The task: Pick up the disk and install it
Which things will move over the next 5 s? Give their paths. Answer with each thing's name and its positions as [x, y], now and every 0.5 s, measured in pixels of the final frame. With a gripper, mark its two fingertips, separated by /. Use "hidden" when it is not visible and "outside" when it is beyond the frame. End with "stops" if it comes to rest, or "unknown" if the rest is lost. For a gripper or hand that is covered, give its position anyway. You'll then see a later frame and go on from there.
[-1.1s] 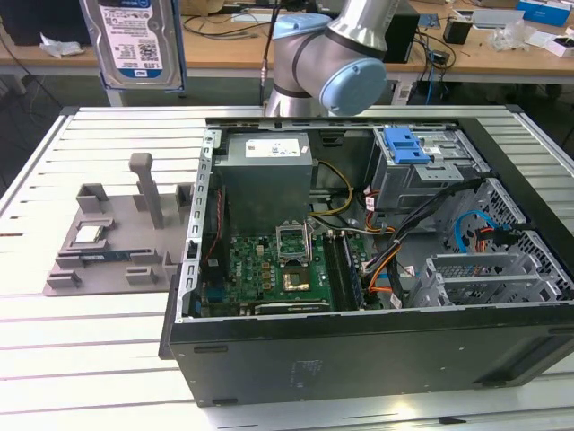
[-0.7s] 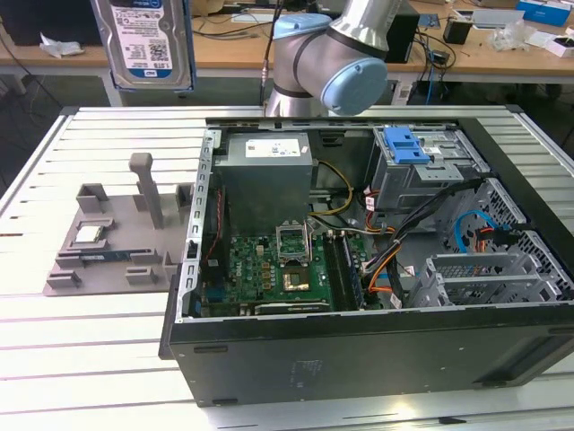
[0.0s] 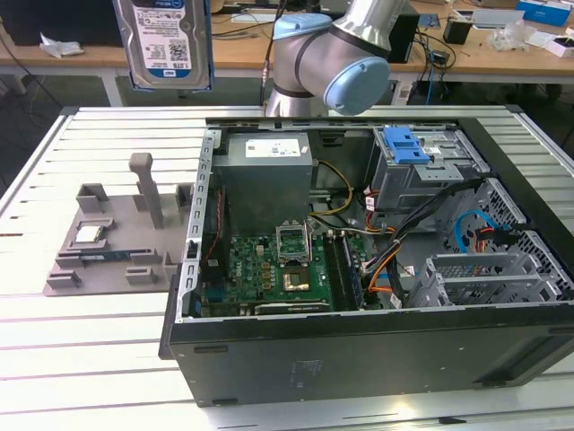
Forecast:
hard disk in blue caddy: [164, 35] [180, 35] [198, 35] [218, 35] [236, 35] [248, 35] [264, 35] [282, 35] [302, 35] [322, 35] [336, 35]
gripper: outside/[148, 7] outside/[164, 7] outside/[181, 7] outside/[205, 8] [225, 0]/[224, 8] [238, 1]/[239, 8] [254, 1]/[255, 9] [275, 1]/[277, 9] [292, 2]/[295, 9] [313, 2]/[316, 10] [327, 3]/[331, 10]

